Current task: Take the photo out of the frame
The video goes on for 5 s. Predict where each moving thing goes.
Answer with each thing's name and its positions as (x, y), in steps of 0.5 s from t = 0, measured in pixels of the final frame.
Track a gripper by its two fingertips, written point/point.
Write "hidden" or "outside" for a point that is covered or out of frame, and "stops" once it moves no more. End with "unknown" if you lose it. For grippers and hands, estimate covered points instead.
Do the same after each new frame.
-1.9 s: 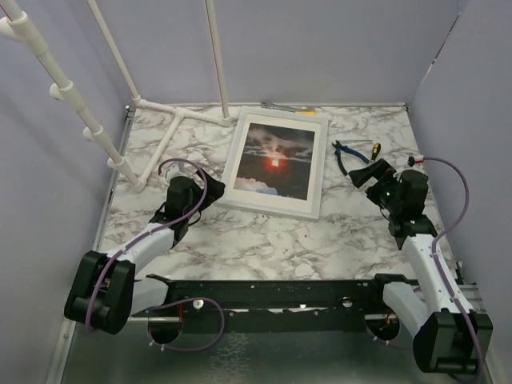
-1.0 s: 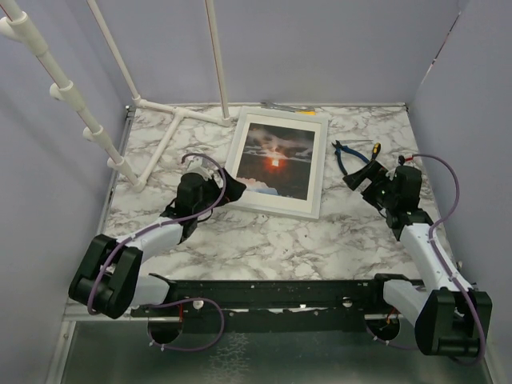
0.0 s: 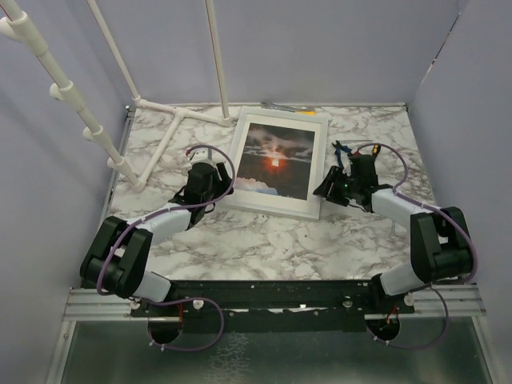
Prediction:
white picture frame with sunset photo: (275, 161) (274, 160) (272, 160) (270, 159) (267, 158) (266, 158) (265, 157) (263, 156) stops
robot's left gripper: (215, 184)/(231, 181) (214, 184)/(230, 181) (244, 186)/(263, 190) (281, 191)/(299, 210) (290, 197)/(309, 215) (296, 198)/(314, 210) (296, 205)/(301, 209) (289, 204)/(293, 206) (286, 193)/(288, 195) (280, 190)/(300, 202) (277, 204)/(291, 214)
robot's right gripper: (314, 193)/(326, 198) (311, 195)/(319, 198) (313, 195)/(314, 196) (311, 196)/(312, 197) (308, 192)/(310, 193) (328, 182)/(334, 187) (334, 189)/(340, 194) (321, 194)/(330, 201) (313, 192)/(321, 202) (319, 185)/(329, 198) (322, 189)/(333, 201)

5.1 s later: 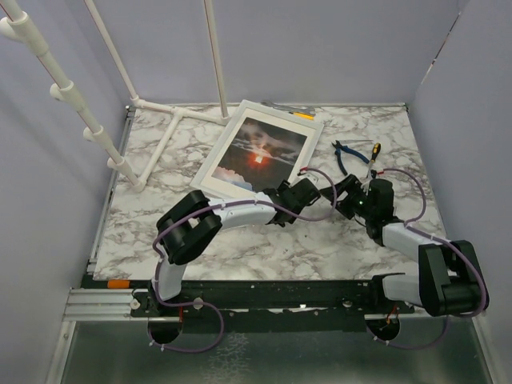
white picture frame with sunset photo: (259, 156) (258, 156) (253, 154) (250, 155) (249, 156) (249, 156) (249, 156) (249, 156) (249, 156) (249, 156) (253, 158)
robot's left gripper: (277, 204)/(287, 211) (276, 199)/(291, 209) (274, 202)/(278, 205) (270, 199)/(273, 202) (266, 177)/(273, 180) (237, 191)/(264, 197) (223, 207)/(242, 193) (201, 200)/(215, 181) (177, 212)/(188, 192) (182, 214)/(194, 195) (194, 215)/(207, 197)
robot's right gripper: (321, 190)/(332, 202) (318, 194)/(328, 205) (317, 193)/(326, 204) (309, 187)/(317, 199) (302, 183)/(310, 197) (303, 184)/(314, 194) (300, 185)/(315, 190) (263, 192)/(279, 182) (240, 210)/(252, 196) (240, 220)/(247, 210) (248, 214)/(249, 213)

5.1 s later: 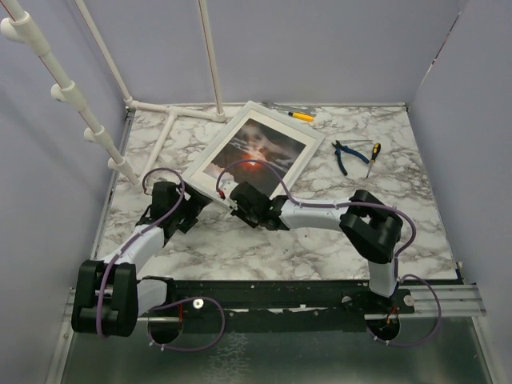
white picture frame with sunset photo: (254, 158) (256, 157) (256, 157) (257, 156) (259, 155) (260, 155) (262, 157) (264, 159) (267, 161) (268, 163) (268, 166)
black and yellow screwdriver: (374, 158) (374, 158) (374, 158) (374, 158) (374, 158) (374, 158) (376, 159) (381, 161) stops
robot's left gripper: (198, 217)/(211, 199) (211, 210)/(220, 193) (219, 203)/(227, 187) (228, 195)/(234, 183) (231, 190)/(233, 186) (232, 192)/(234, 188) (234, 192)/(236, 188) (235, 193)/(237, 189) (236, 194)/(237, 190) (235, 196)/(237, 190) (223, 199)/(236, 186)
robot's right gripper: (248, 214)/(249, 213) (250, 208)/(251, 206) (249, 208)/(251, 206) (249, 207)/(251, 205) (249, 206)/(267, 191) (293, 176)/(316, 179) (295, 184)/(307, 197) (291, 186)/(298, 198) (290, 186)/(294, 196) stops

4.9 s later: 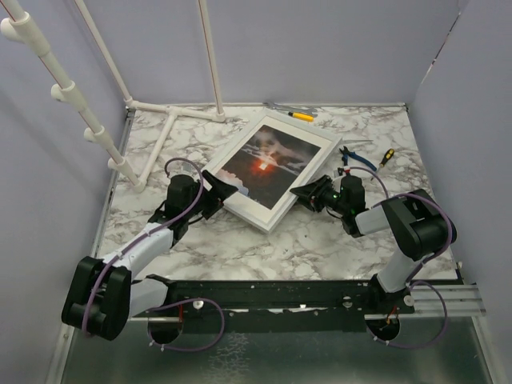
robot's left gripper: (224, 202)/(237, 189) (221, 195)/(237, 182) (226, 162)/(238, 153) (213, 154)/(221, 149) (219, 167)/(235, 159) (230, 182)/(249, 178) (260, 197)/(286, 205) (263, 199)/(289, 214) (268, 200)/(290, 217) (268, 199)/(286, 217) (269, 200)/(281, 215)
robot's right gripper: (291, 190)/(293, 195) (291, 190)/(292, 194) (291, 191)/(293, 195) (292, 190)/(293, 194) (291, 190)/(293, 194) (291, 189)/(293, 193) (290, 187)/(292, 191) (290, 185)/(292, 189) (290, 182)/(291, 186) stops

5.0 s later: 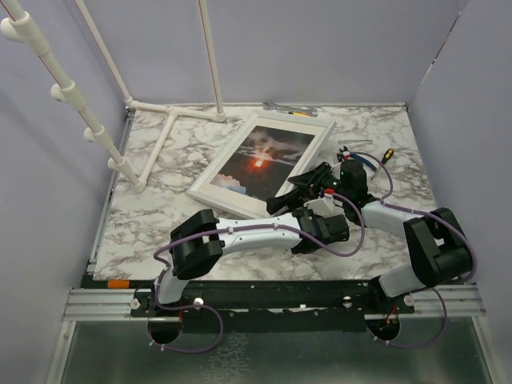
white picture frame with sunset photo: (262, 163) (262, 164) (260, 163) (261, 161) (265, 158) (275, 153) (274, 149) (263, 143) (275, 152) (279, 165) (279, 175)
robot's left gripper: (269, 201)/(281, 215) (271, 205)/(275, 210) (272, 204)/(275, 208) (276, 198)/(280, 202) (279, 194)/(284, 198) (290, 176)/(297, 180) (258, 148)/(266, 149) (238, 152)/(244, 152) (240, 167)/(245, 165) (238, 191)/(242, 189) (235, 213)/(238, 210)
robot's right gripper: (289, 180)/(291, 184) (289, 179)/(291, 183) (290, 165)/(297, 179) (314, 146)/(328, 161) (342, 145)/(355, 164) (343, 155)/(357, 172) (332, 164)/(346, 177) (322, 175)/(334, 186) (319, 186)/(331, 196) (320, 199)/(331, 208) (324, 198)/(336, 207)

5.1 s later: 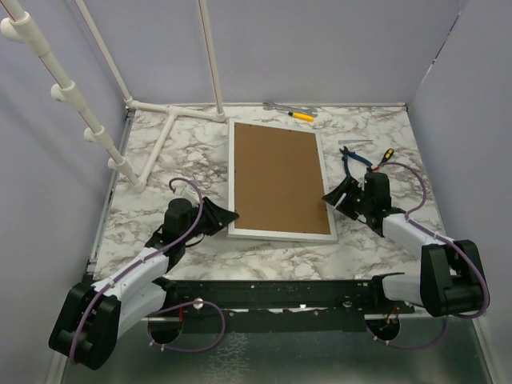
white picture frame with sunset photo: (279, 178) (279, 182) (279, 186) (279, 187) (279, 187) (279, 187) (276, 188) (272, 190) stops
robot's left gripper: (234, 217)/(237, 215) (234, 224)/(237, 221) (229, 228)/(237, 223) (224, 222)/(235, 216) (218, 205)/(230, 201) (222, 207)/(234, 203) (226, 204)/(230, 203) (214, 209)/(220, 207) (205, 207)/(221, 202) (204, 204)/(219, 198) (202, 202)/(217, 195)
robot's right gripper: (325, 197)/(337, 206) (323, 197)/(337, 207) (322, 196)/(336, 206) (320, 195)/(335, 205) (320, 191)/(334, 199) (319, 194)/(333, 202) (318, 198)/(331, 205) (336, 184)/(352, 194) (362, 143)/(377, 156) (358, 131)/(368, 142) (353, 131)/(362, 143)

